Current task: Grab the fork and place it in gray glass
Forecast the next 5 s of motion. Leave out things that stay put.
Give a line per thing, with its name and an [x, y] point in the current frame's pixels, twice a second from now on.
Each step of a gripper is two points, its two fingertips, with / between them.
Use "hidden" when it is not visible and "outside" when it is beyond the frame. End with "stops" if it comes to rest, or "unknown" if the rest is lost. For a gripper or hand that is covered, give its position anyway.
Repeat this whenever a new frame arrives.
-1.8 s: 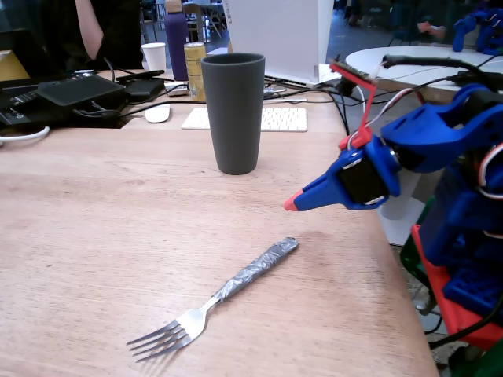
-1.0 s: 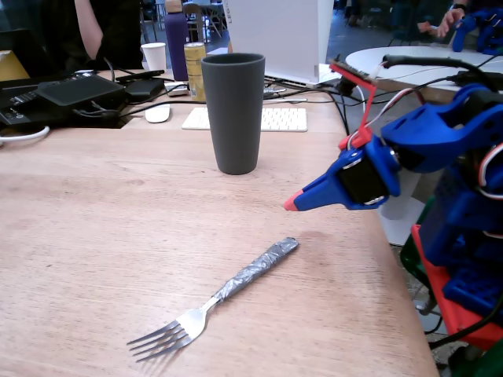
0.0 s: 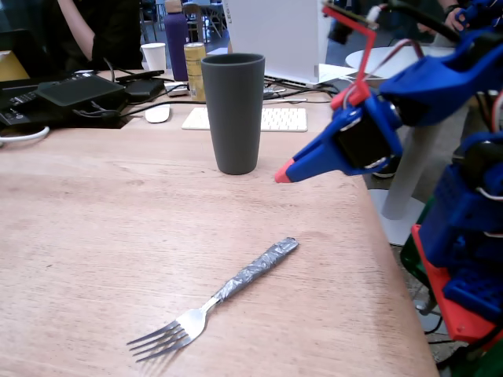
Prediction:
fork with taped handle: [214, 300] [214, 300] [214, 300] [214, 300] [214, 300] [214, 300] [214, 300] [214, 300] [214, 300] [213, 300] [213, 288]
gripper: [277, 177]/[277, 177] [222, 226]/[222, 226] [228, 251]/[228, 251] [245, 280]/[245, 280] [261, 211]/[261, 211] [236, 245]/[236, 245] [245, 296]/[245, 296] [245, 292]/[195, 244] [229, 267]/[196, 226] [238, 269]/[211, 232] [230, 293]/[214, 271]

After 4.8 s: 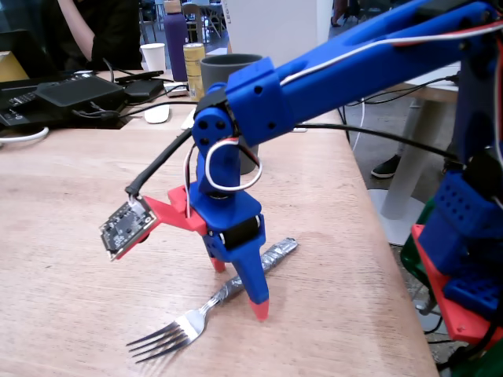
fork with taped handle: [213, 301] [213, 269] [214, 236] [216, 203] [218, 183] hidden [221, 3] [211, 21] [206, 42] [213, 63] [220, 84]
gripper: [232, 286]/[204, 247] [229, 292]/[225, 287] [227, 242]/[224, 237] [234, 205]/[234, 200] [164, 98]/[165, 94] outside outside [186, 45]/[189, 43] [205, 31]/[218, 23] [196, 19]/[210, 12] [158, 24]/[172, 19]

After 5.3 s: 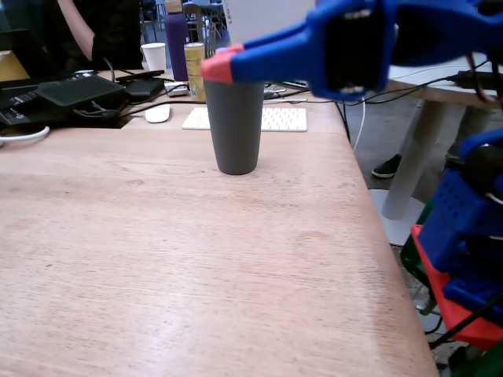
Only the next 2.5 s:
gripper: [211, 64]/[215, 59] [261, 195]/[261, 195] [277, 219]/[277, 219] stops

